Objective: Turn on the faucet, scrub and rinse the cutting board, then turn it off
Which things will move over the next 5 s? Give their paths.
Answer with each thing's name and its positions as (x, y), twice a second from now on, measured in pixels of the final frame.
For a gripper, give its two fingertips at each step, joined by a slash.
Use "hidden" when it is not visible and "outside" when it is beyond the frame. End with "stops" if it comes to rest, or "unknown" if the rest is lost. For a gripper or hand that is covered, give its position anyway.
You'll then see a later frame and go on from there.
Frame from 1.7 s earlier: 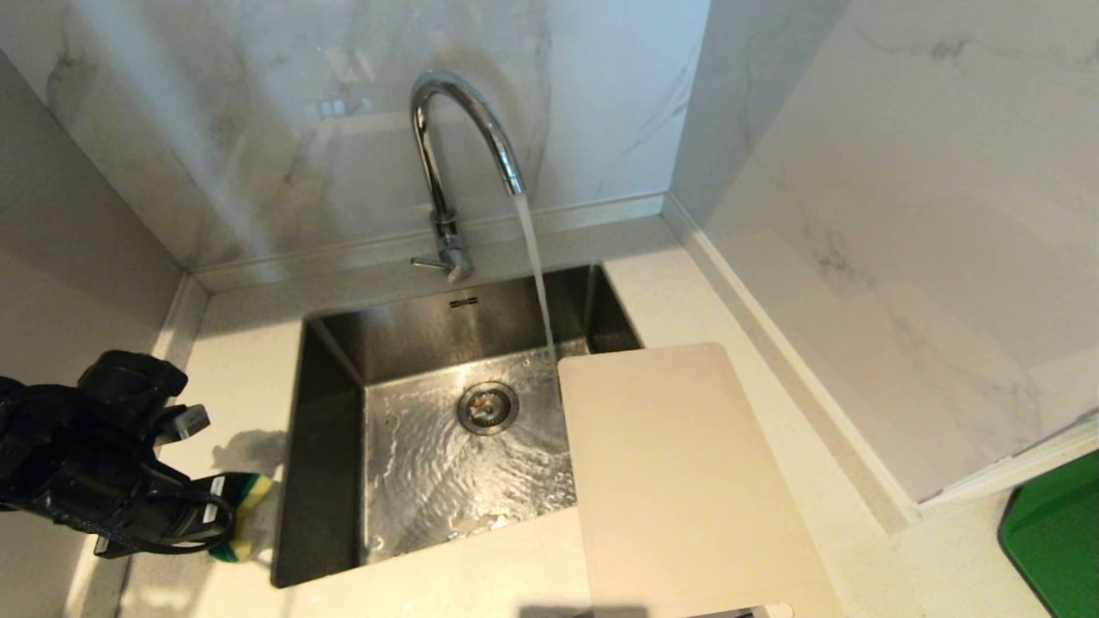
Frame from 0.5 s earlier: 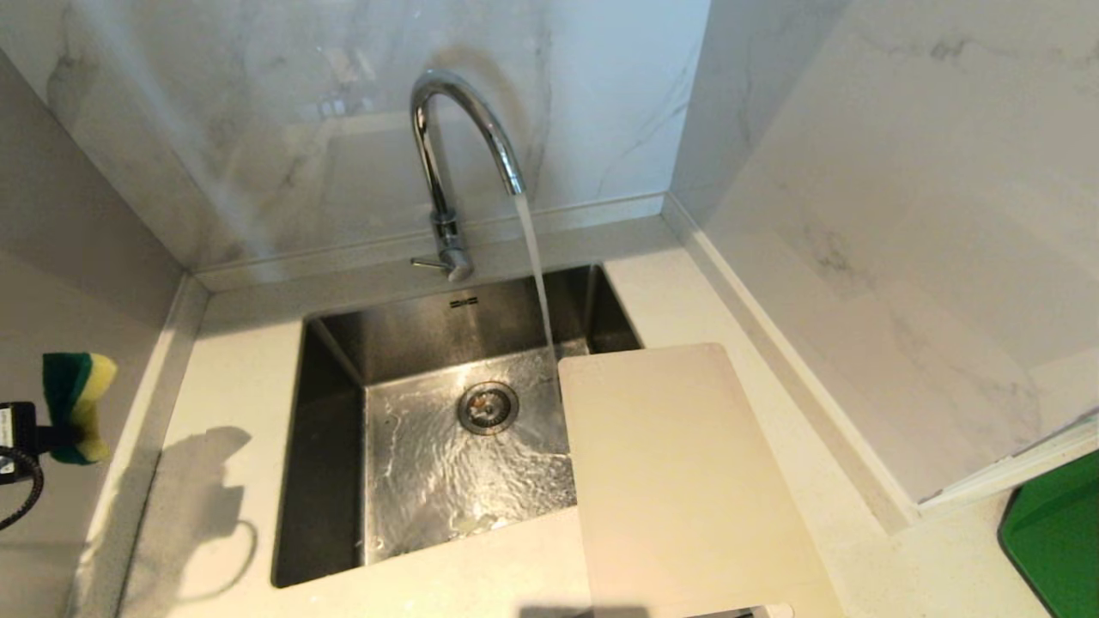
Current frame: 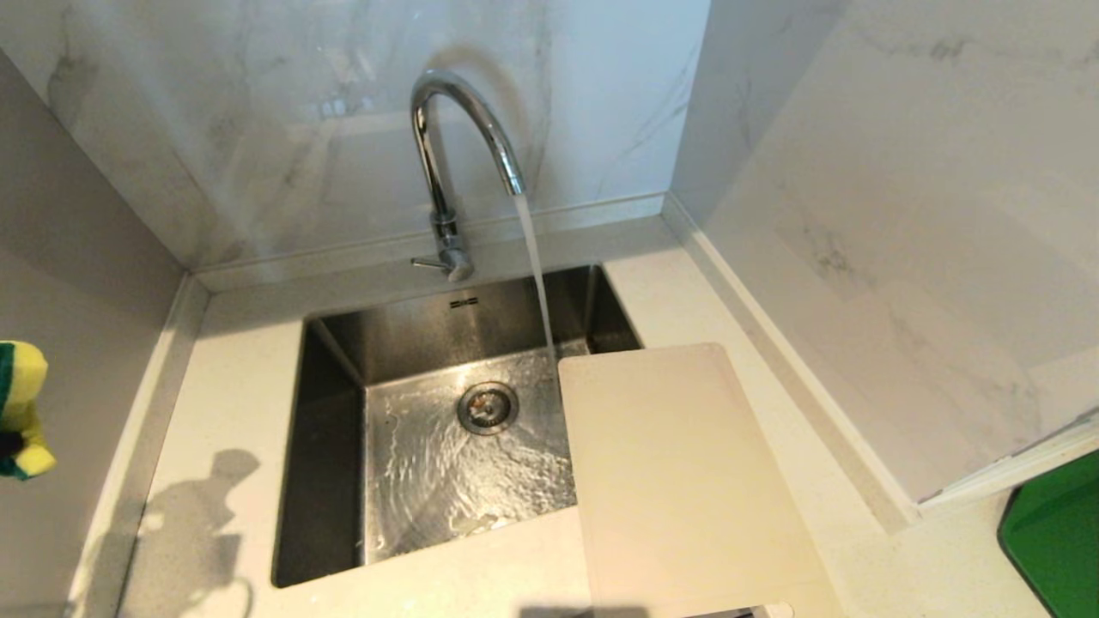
yellow and green sponge: (15, 410) (12, 492) (8, 573) (7, 606) hidden hidden hidden hidden hidden hidden hidden
robot's left gripper: (3, 452)/(5, 452) outside outside outside outside outside stops

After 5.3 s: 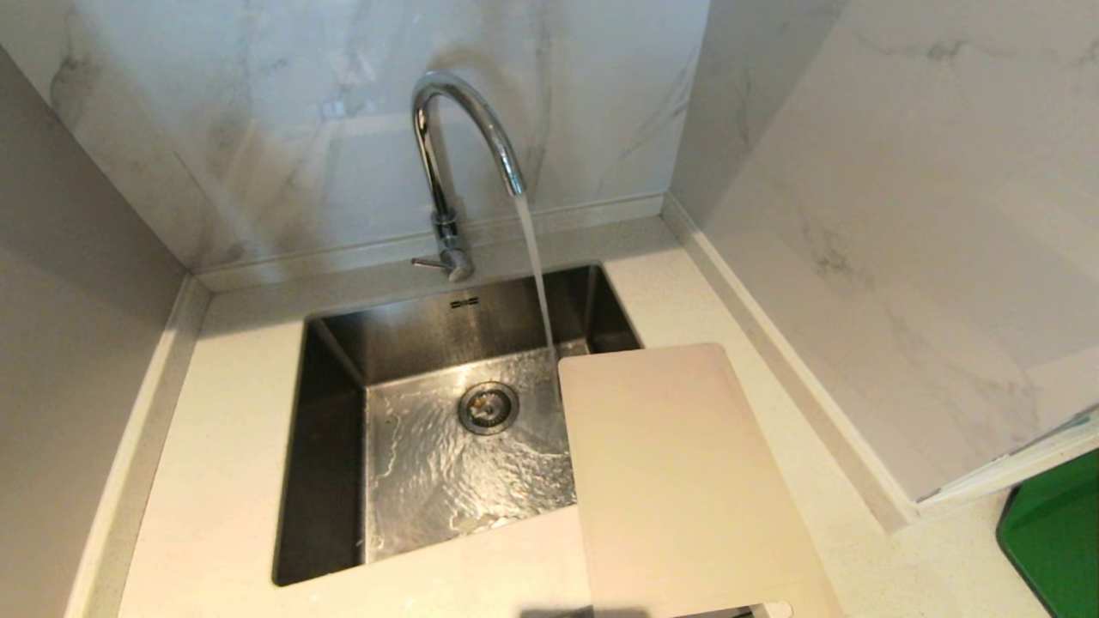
robot's right gripper: outside outside (1078, 449)/(1079, 449) outside outside outside outside outside/(792, 609) outside/(780, 614) outside outside

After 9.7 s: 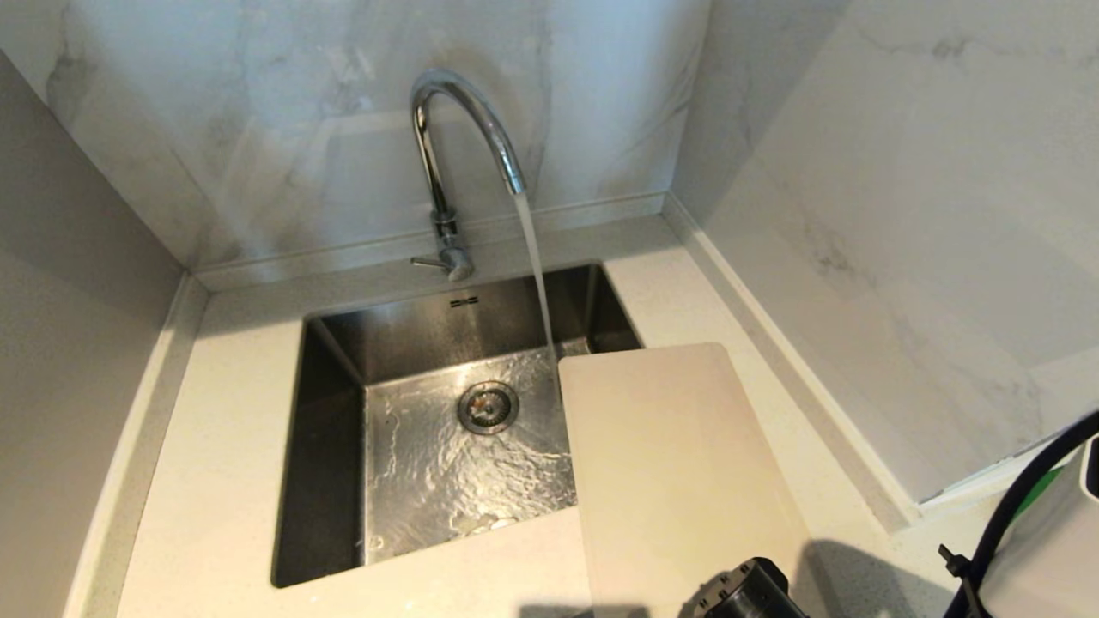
beige cutting board: (685, 501) (685, 496) (685, 494) (685, 495) (691, 501) (717, 509) (712, 504) (707, 501) (710, 487) (714, 466) (722, 455)
robot's right gripper: outside outside/(711, 613) outside outside outside outside outside outside (739, 596)/(736, 581) (753, 540)/(750, 528) (771, 514)/(769, 503)

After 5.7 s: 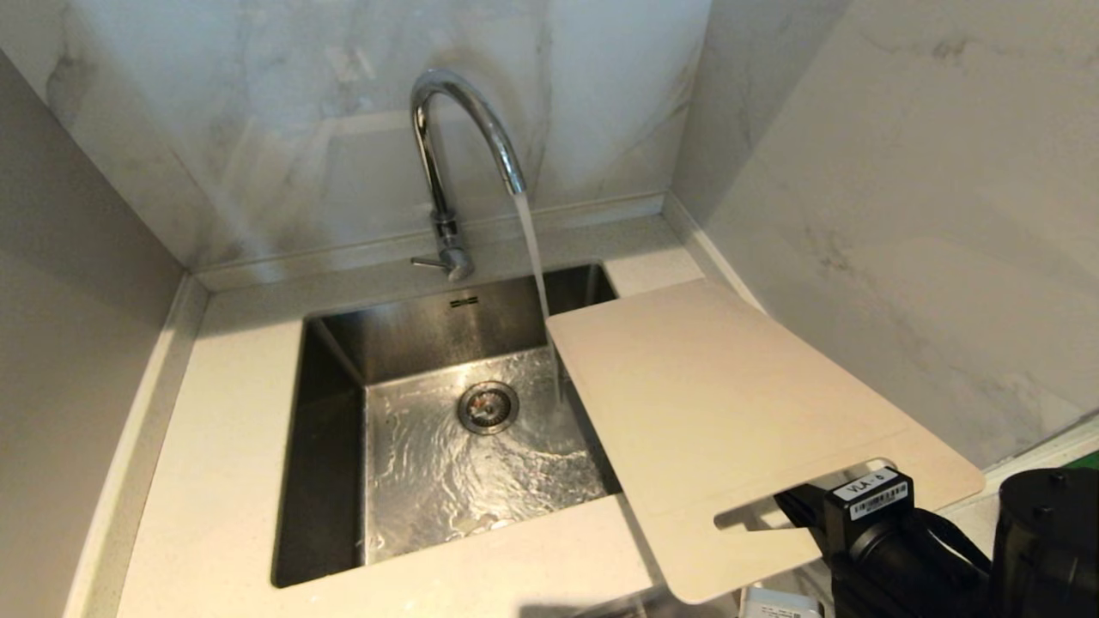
beige cutting board: (733, 438) (709, 449) (685, 460) (627, 481) (623, 523) (642, 487) (627, 470) (575, 501) (536, 529) (542, 538) (574, 512)
robot's right gripper: (782, 494)/(781, 483) (776, 501)/(775, 490) (745, 523)/(743, 513) (728, 537)/(723, 530) (725, 567)/(718, 561) (738, 516)/(730, 512) (726, 479)/(718, 476) (686, 498)/(679, 494) (667, 532)/(661, 528) (671, 538)/(664, 533) (691, 504)/(683, 499)

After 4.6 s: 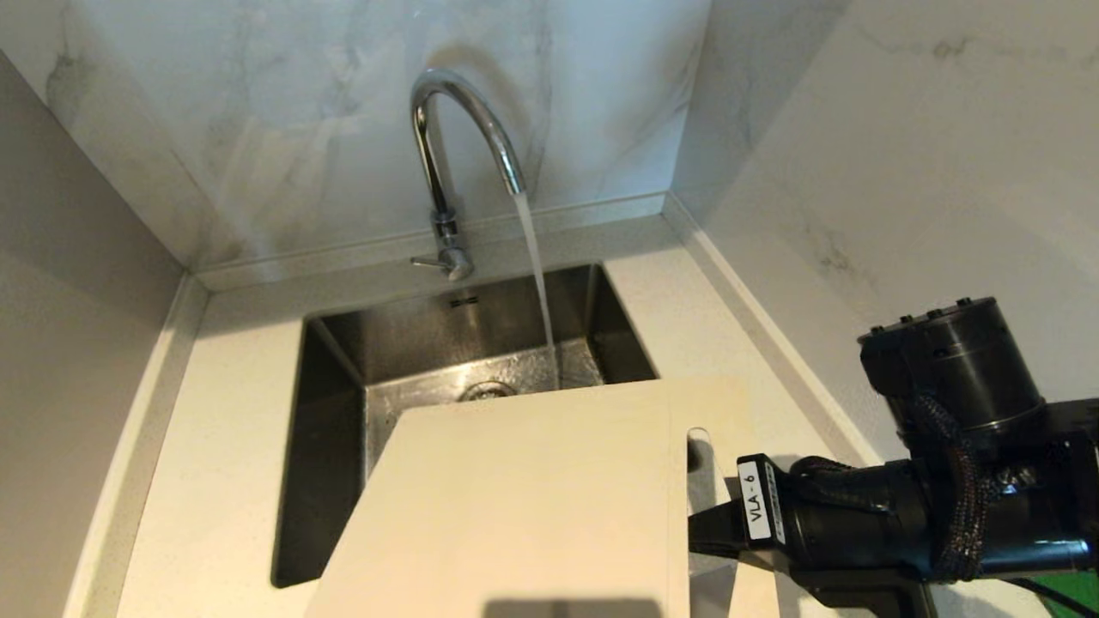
beige cutting board: (544, 539) (573, 499) (571, 433) (567, 376) (563, 375) (558, 375) (547, 372) (528, 368) (508, 363) (496, 361) (499, 387)
robot's right gripper: (675, 537)/(668, 533) (690, 488)/(682, 484) (667, 417)/(661, 413) (654, 372)/(648, 368) (645, 382)/(638, 379) (633, 369)/(627, 366) (622, 354)/(617, 351) (603, 349)/(597, 347) (580, 354)/(574, 352) (566, 347)/(560, 345) (570, 365)/(564, 362)

